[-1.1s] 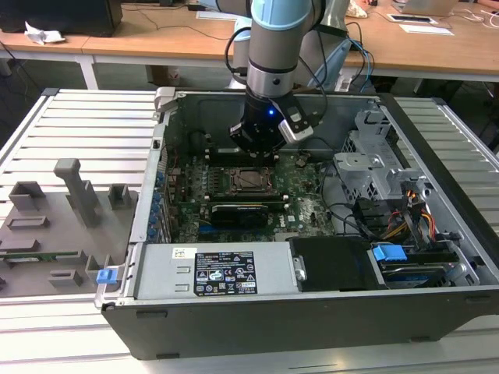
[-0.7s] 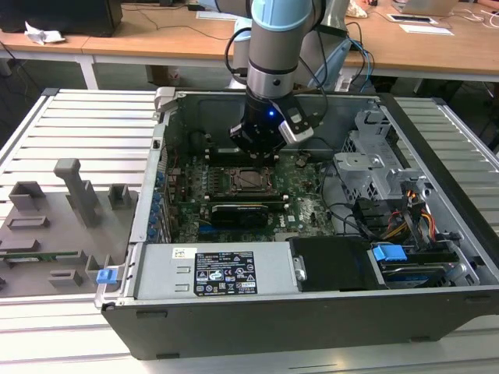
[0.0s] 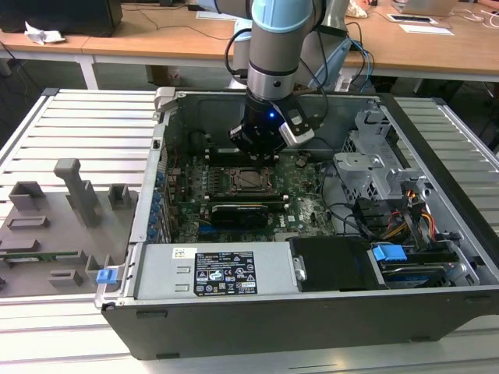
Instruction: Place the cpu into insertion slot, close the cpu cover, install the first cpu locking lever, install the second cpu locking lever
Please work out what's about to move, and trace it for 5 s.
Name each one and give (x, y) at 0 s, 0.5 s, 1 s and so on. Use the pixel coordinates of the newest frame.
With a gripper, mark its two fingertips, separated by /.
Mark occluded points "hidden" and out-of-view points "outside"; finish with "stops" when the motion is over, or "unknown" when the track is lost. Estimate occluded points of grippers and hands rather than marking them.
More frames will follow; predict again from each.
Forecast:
gripper: (258, 168)/(258, 169) (260, 159)/(259, 159) (260, 162)/(260, 162) (261, 167)/(261, 167) (262, 173)/(261, 173) (263, 180)/(262, 180) (262, 183)/(261, 183) (255, 184)/(254, 184) (246, 185)/(246, 185) (245, 188)/(245, 188) (242, 188)/(242, 188)

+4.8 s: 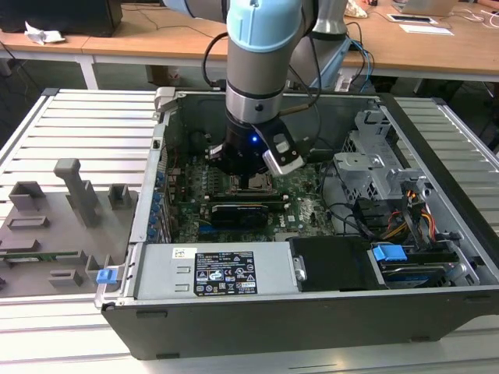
gripper: (243, 187)/(243, 187) (239, 189)/(238, 189) (237, 191)/(236, 191) (236, 193)/(236, 193) (233, 192)/(233, 192) (232, 193)/(232, 193) (232, 194)/(231, 194) (230, 194)/(230, 194) stops

